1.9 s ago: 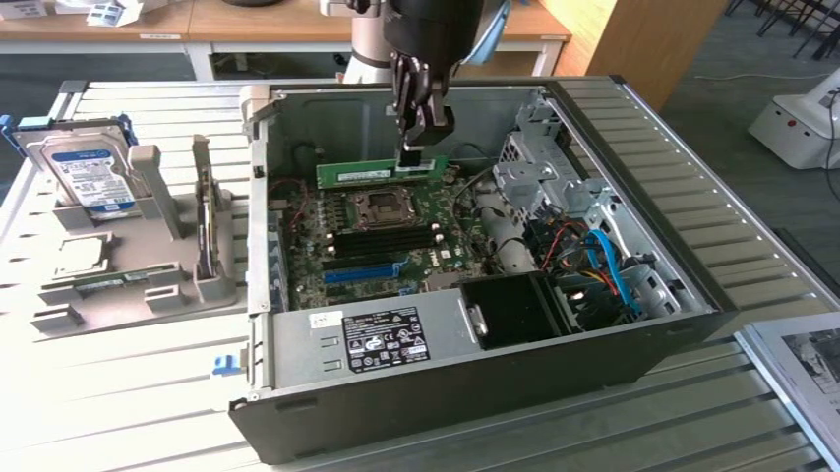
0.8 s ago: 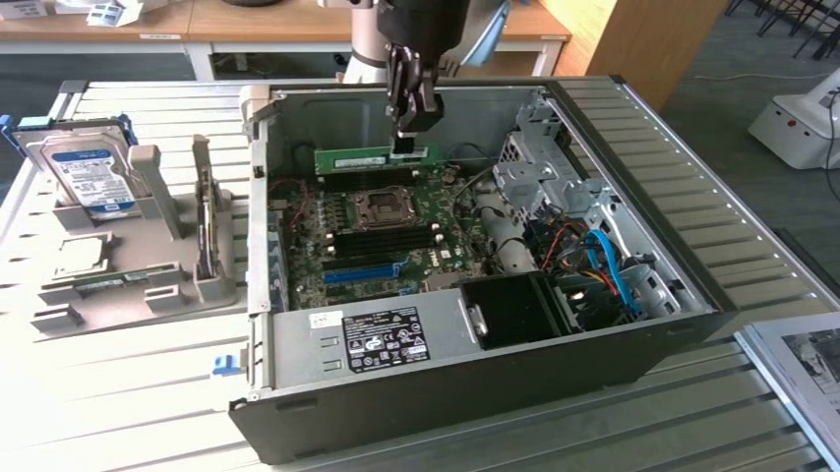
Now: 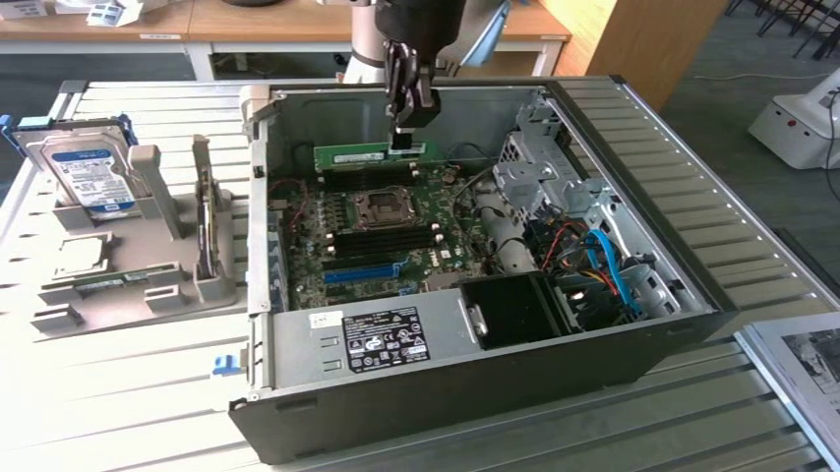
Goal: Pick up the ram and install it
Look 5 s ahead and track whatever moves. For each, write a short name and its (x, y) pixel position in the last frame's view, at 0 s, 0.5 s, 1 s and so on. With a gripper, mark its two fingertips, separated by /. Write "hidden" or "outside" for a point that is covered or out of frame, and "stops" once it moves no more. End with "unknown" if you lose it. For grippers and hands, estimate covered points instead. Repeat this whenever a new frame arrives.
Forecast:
green RAM stick: (377, 155) (382, 155) (387, 155) (387, 155) (387, 155) (387, 156) (387, 162) (387, 167) (387, 173) (387, 178) (387, 182)
black robot gripper: (402, 149)/(402, 144) (407, 149)/(407, 144) (412, 148)/(412, 143) (412, 148)/(412, 143) (412, 149)/(412, 143) (412, 149)/(412, 144) (412, 156)/(412, 151) (412, 162)/(412, 157) (412, 168)/(412, 162) (412, 173)/(412, 168) (411, 177)/(411, 172)

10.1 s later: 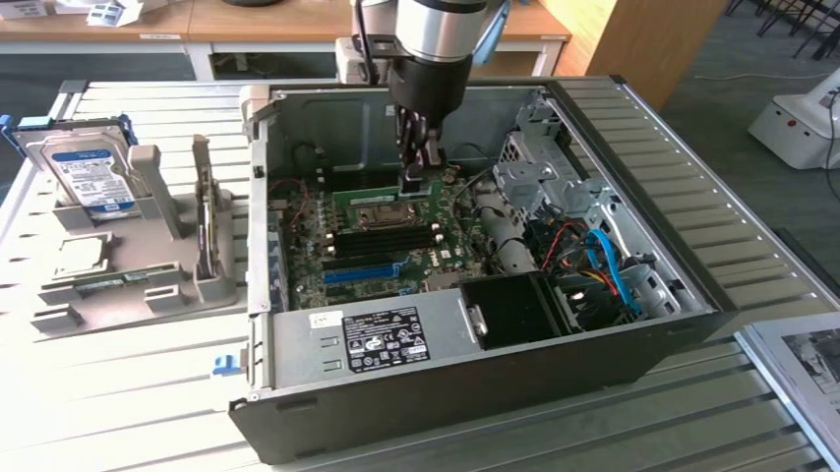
green RAM stick: (387, 198) (388, 202) (388, 208) (387, 213) (387, 217) (387, 218) (387, 219) (387, 220) (387, 221) stops
black robot gripper: (411, 193)/(411, 187) (411, 197)/(411, 192) (410, 202)/(410, 197) (409, 208)/(409, 203) (409, 213)/(409, 207) (409, 215)/(409, 209) (409, 216)/(409, 210) (409, 216)/(409, 211) (409, 217)/(409, 212) stops

